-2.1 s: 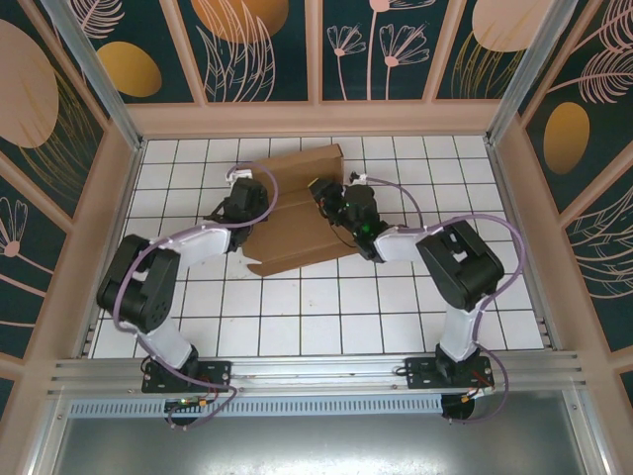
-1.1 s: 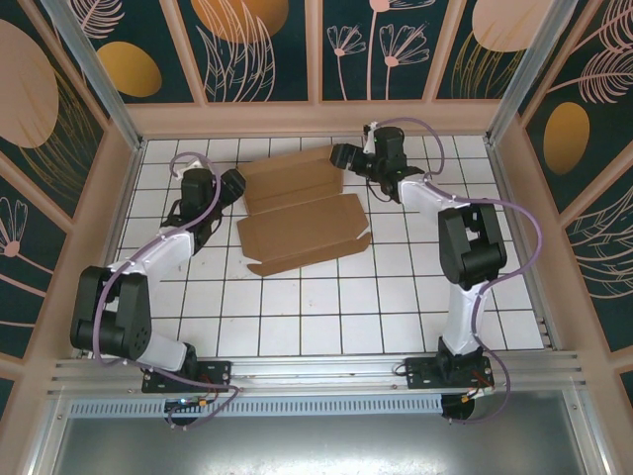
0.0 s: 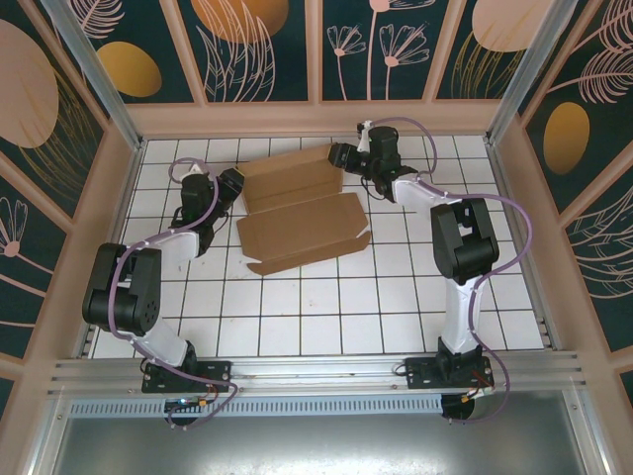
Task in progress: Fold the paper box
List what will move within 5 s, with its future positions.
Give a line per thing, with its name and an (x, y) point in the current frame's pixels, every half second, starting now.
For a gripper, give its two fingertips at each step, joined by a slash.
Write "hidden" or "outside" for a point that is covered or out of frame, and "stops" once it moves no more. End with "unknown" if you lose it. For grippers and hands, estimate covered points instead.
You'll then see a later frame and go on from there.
brown cardboard box: (302, 210) (313, 206) (324, 203) (336, 202) (347, 206) (359, 209) (329, 212) (312, 214) (312, 214) (317, 208) (333, 203)
robot's left gripper: (234, 180)/(239, 173) (270, 199)/(277, 188) (246, 170)/(260, 159) (260, 174)/(260, 174) (318, 212)/(318, 212) (272, 199)/(273, 198) (215, 170)/(218, 168) (228, 180)/(232, 178) (238, 192)/(240, 190) (258, 199)/(260, 198) (269, 225)/(272, 222)
robot's right gripper: (331, 153)/(343, 156) (337, 136)/(357, 141) (363, 134)/(383, 140) (372, 159)/(379, 161) (365, 156)/(377, 159) (339, 167)/(353, 168) (280, 215)/(293, 209) (301, 232)/(303, 231) (322, 252)/(322, 252) (338, 231)/(338, 231) (333, 213)/(333, 213)

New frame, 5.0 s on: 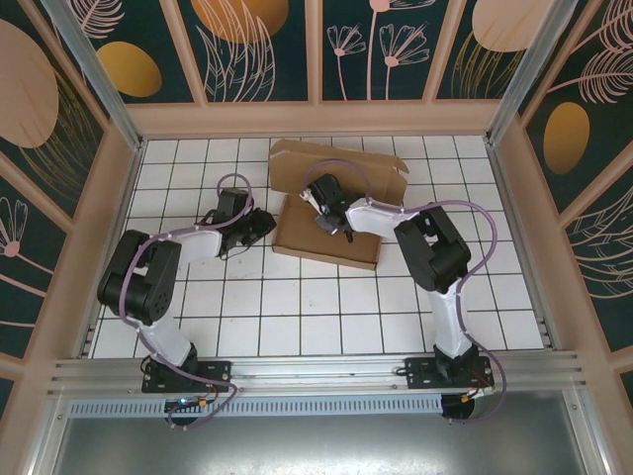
brown cardboard box: (333, 203) (333, 203) (333, 203) (332, 205) (328, 205) (327, 204) (326, 203) (326, 203) (326, 203) (320, 203) (307, 208)
robot's left gripper: (269, 225)/(272, 222) (265, 197)/(276, 194) (270, 214)/(284, 213) (277, 222)/(286, 221) (278, 222)/(281, 222) (272, 225)/(286, 225) (247, 201)/(274, 198) (213, 158)/(237, 148) (228, 164)/(242, 152) (239, 155)/(248, 146) (251, 175)/(260, 166)
robot's right gripper: (332, 213)/(333, 212) (338, 198)/(353, 192) (376, 226)/(396, 227) (381, 238)/(389, 239) (375, 230)/(378, 229) (369, 227)/(384, 224) (368, 196)/(390, 190) (398, 187)/(418, 175) (385, 184)/(398, 169) (381, 179)/(381, 178) (357, 177)/(358, 176)

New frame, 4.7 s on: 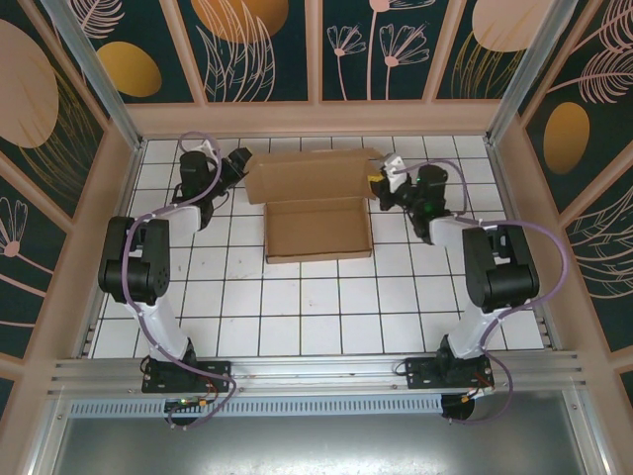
brown cardboard box: (315, 204) (302, 211) (307, 200) (307, 201) (302, 199) (293, 194) (295, 209) (294, 221) (293, 228) (290, 235) (285, 241)
robot's left gripper: (244, 162)/(252, 153) (246, 177)/(256, 167) (200, 178)/(224, 173) (229, 182)/(247, 189) (243, 180)/(243, 180) (241, 177)/(241, 177) (241, 195)/(241, 195) (240, 203)/(240, 203) (238, 212)/(238, 212) (235, 215)/(235, 215) (232, 233)/(232, 233)
robot's right gripper: (370, 177)/(370, 177) (347, 173)/(347, 173) (358, 174)/(358, 174) (357, 175)/(358, 175) (353, 176)/(353, 176) (341, 171)/(342, 171) (346, 185)/(346, 185) (345, 193)/(346, 193) (347, 204)/(348, 204) (342, 206)/(343, 206) (340, 222)/(341, 222)

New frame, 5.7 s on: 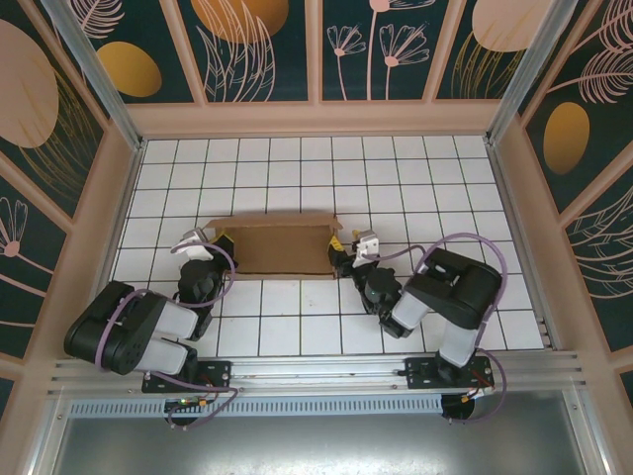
brown cardboard box: (277, 245) (279, 252) (295, 251) (298, 250) (295, 252) (301, 250) (304, 248) (304, 248) (304, 244) (304, 239) (303, 235)
robot's left gripper: (224, 234)/(225, 234) (226, 232)/(227, 232) (245, 229)/(252, 227) (211, 237)/(223, 230) (219, 185)/(232, 180) (266, 245)/(270, 243) (260, 221)/(270, 216) (243, 220)/(258, 213) (257, 219)/(262, 217) (261, 214)/(263, 213) (259, 213)/(259, 212)
robot's right gripper: (336, 237)/(354, 232) (336, 251)/(350, 243) (334, 250)/(345, 241) (334, 215)/(336, 214) (327, 245)/(329, 244) (334, 259)/(334, 259) (345, 234)/(356, 233) (358, 235)/(375, 241) (349, 246)/(369, 257) (345, 238)/(362, 253) (341, 235)/(359, 251)

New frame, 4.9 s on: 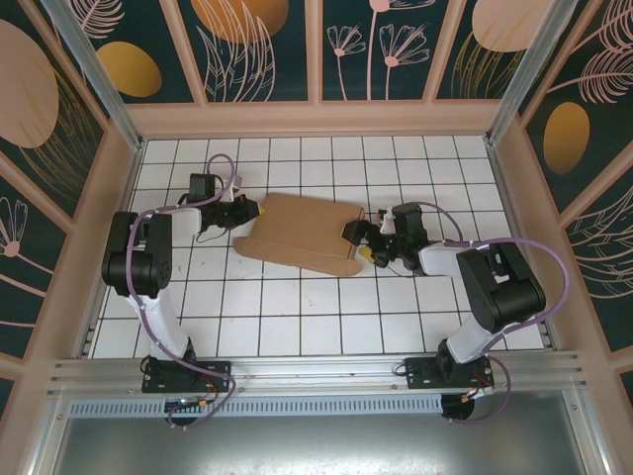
brown cardboard box: (304, 235) (302, 235) (302, 236) (301, 223) (298, 203) (295, 196) (296, 196) (306, 193) (316, 194) stops
robot's left gripper: (259, 213)/(260, 212) (258, 212)/(258, 212) (230, 203)/(238, 195) (238, 238)/(250, 216) (262, 218)/(268, 202) (259, 207)/(263, 197) (260, 204)/(264, 195) (260, 210)/(268, 195) (269, 207)/(279, 191) (285, 216)/(295, 199) (288, 221)/(299, 204)
robot's right gripper: (342, 235)/(360, 251) (332, 238)/(340, 248) (335, 245)/(340, 253) (337, 226)/(340, 234) (336, 212)/(334, 221) (333, 207)/(329, 220) (350, 200)/(348, 212) (352, 209)/(351, 216) (361, 208)/(365, 214) stops

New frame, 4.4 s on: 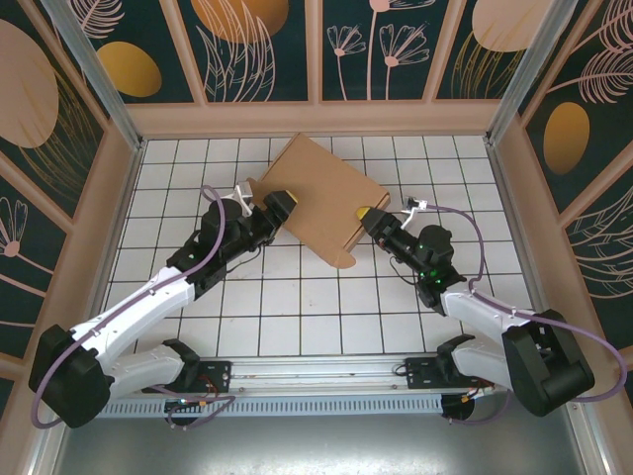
brown cardboard box: (318, 199) (318, 198) (307, 197) (313, 203) (312, 216) (306, 221) (301, 223) (300, 218) (299, 218) (303, 229) (312, 240)
robot's left gripper: (284, 216)/(295, 199) (287, 221)/(298, 204) (283, 216)/(294, 200) (273, 204)/(293, 199) (274, 209)/(296, 232) (290, 218)/(298, 245) (280, 233)/(284, 263) (282, 221)/(285, 239) (279, 220)/(281, 232) (282, 217)/(283, 231) (291, 240)/(291, 255)
robot's right gripper: (360, 210)/(365, 216) (359, 209)/(363, 215) (345, 214)/(346, 221) (352, 207)/(353, 217) (352, 213)/(356, 224) (352, 216)/(356, 227) (351, 216)/(354, 228) (353, 216)/(353, 229) (352, 213)/(351, 230) (390, 185)/(407, 206) (361, 199)/(366, 202)

